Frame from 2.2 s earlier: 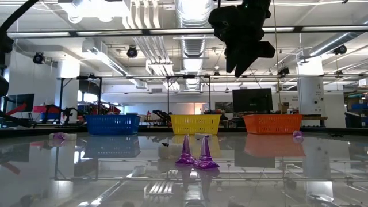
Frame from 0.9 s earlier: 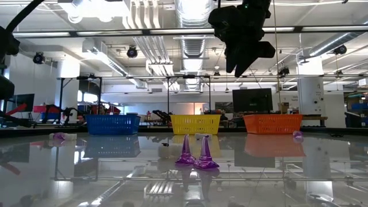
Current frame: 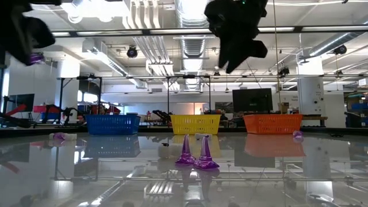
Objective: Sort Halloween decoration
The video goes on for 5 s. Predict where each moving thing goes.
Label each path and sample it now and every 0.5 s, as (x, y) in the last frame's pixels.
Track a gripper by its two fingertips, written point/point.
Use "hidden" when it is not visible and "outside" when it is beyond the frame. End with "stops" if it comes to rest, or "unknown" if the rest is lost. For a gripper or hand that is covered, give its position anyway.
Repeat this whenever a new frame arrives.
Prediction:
purple witch hat: (35, 58) (94, 60) (132, 54) (137, 53) (139, 51) (139, 51) (139, 51) (139, 51) (140, 51) (141, 50) (141, 53)
robot's left gripper: (27, 65)/(27, 65) (89, 65)/(89, 65) (130, 59)/(130, 59) (136, 57)/(136, 57) (139, 53)/(139, 53) (139, 54)/(139, 54) (139, 55)/(139, 55) (139, 55)/(139, 55) (139, 55)/(139, 55) (140, 54)/(140, 54) (139, 60)/(139, 60)
robot's right gripper: (221, 69)/(227, 74) (184, 46)/(191, 54) (154, 26)/(160, 37) (141, 35)/(146, 46) (138, 42)/(143, 53) (138, 44)/(141, 51) (140, 47)/(140, 48) (139, 46)/(139, 47) (138, 45)/(140, 48) (140, 47)/(142, 51) (139, 46)/(142, 51)

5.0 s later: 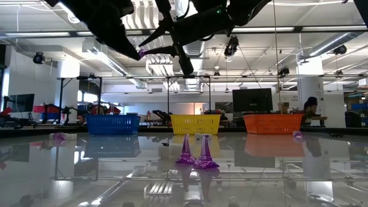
purple witch hat: (141, 53) (142, 53) (144, 53) (145, 51) (143, 44) (161, 60) hidden hidden hidden hidden hidden
robot's left gripper: (139, 60)/(139, 60) (140, 59)/(140, 59) (142, 55)/(142, 55) (141, 55)/(141, 55) (140, 48)/(139, 47) (135, 50)/(135, 49) (126, 57)/(125, 57) (120, 59)/(120, 60) (115, 61)/(115, 63) stops
robot's right gripper: (139, 46)/(142, 51) (141, 51)/(143, 57) (142, 53)/(143, 56) (141, 53)/(142, 54) (139, 43)/(139, 45) (153, 62)/(154, 63) (210, 92)/(211, 93) (247, 100)/(248, 100) (264, 109)/(265, 109) (266, 111)/(269, 109) (273, 104)/(277, 102)

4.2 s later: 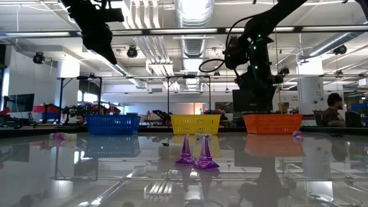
robot's left gripper: (115, 62)/(115, 63) (114, 62)/(115, 63) (114, 62)/(115, 64) (106, 66)/(106, 68) stops
robot's right gripper: (265, 111)/(267, 110) (269, 109)/(273, 107) (272, 99)/(276, 98) (267, 89)/(274, 89) (245, 65)/(254, 72) (218, 58)/(229, 73) (226, 86)/(237, 107) (212, 116)/(224, 134) (209, 116)/(218, 133) (197, 117)/(211, 133) (202, 122)/(220, 139)

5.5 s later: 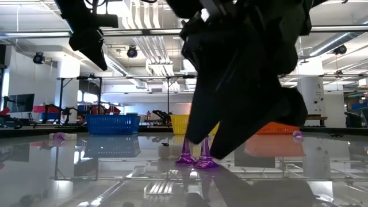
purple witch hat: (206, 155) (212, 156) (237, 118) (270, 85) hidden hidden hidden hidden hidden hidden hidden
robot's left gripper: (105, 68)/(105, 69) (105, 68)/(105, 69) (105, 68)/(105, 70) (103, 70)/(103, 71) (100, 71)/(99, 72) (99, 71)/(97, 73) (97, 73)/(96, 74) (93, 74)/(92, 75) (68, 73)/(67, 68) (47, 64)/(47, 59) outside
robot's right gripper: (197, 142)/(216, 156) (201, 160)/(212, 167) (214, 132)/(215, 133) (273, 93)/(273, 93) (280, 72)/(280, 72) (283, 84)/(283, 83) (269, 98)/(270, 97) (266, 100)/(270, 99) (265, 100)/(269, 99) (266, 96)/(270, 95) (267, 92)/(271, 91)

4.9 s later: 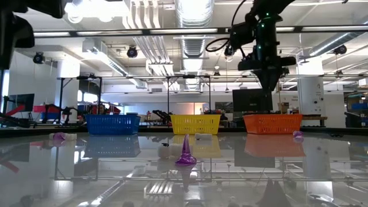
robot's left gripper: (5, 68)/outside outside outside outside outside outside outside outside outside outside (4, 103)/(4, 103)

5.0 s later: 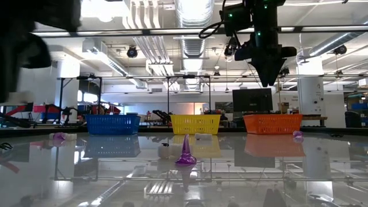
white toy skull: (16, 98) (98, 94) (153, 91) (168, 89) hidden hidden hidden hidden hidden hidden hidden
robot's left gripper: (4, 103)/(4, 103) (116, 93)/(116, 93) (151, 95)/(151, 95) (164, 95)/(164, 95) (182, 99)/(182, 98) (177, 109)/(179, 108) (151, 96)/(152, 94) (128, 76)/(128, 72) (103, 61)/(101, 56) (101, 53)/(99, 48) (98, 55)/(96, 50)
robot's right gripper: (266, 87)/(271, 86) (266, 87)/(270, 86) (266, 87)/(269, 86) (261, 87)/(264, 87) (257, 87)/(260, 87) (258, 87)/(261, 87) (257, 87)/(259, 88) (239, 83)/(241, 85) (294, 74)/(296, 77) outside outside

